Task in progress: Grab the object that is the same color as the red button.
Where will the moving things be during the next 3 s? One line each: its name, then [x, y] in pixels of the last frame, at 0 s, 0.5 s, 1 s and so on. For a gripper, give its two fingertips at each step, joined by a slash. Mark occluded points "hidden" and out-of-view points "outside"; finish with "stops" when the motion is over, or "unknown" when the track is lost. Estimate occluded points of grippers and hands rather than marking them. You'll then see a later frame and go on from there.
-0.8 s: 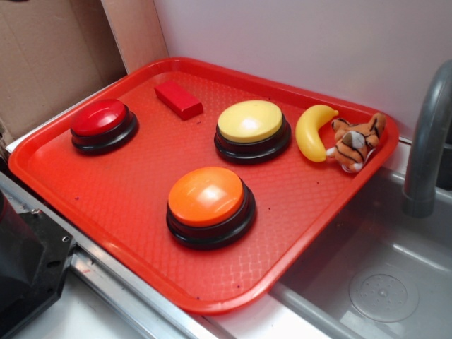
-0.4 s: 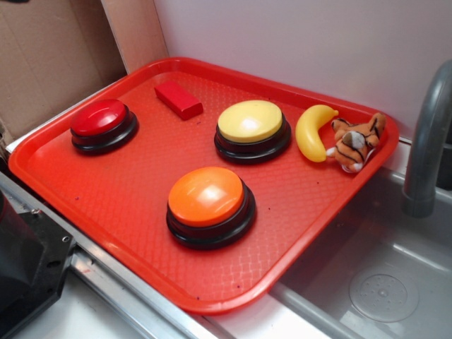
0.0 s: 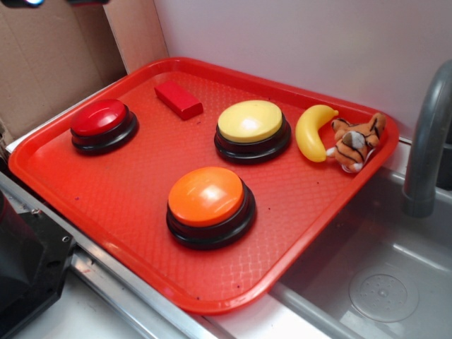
red rectangular block: [179, 100] [179, 100] [179, 100] [183, 96] [184, 81] [173, 50] [167, 32]
black robot gripper: [24, 7]/[88, 5] [97, 55]/[154, 43] [151, 99]/[201, 82] [167, 111]/[212, 95] [169, 97]/[211, 83] [158, 65]/[200, 56] [151, 47]/[193, 40]

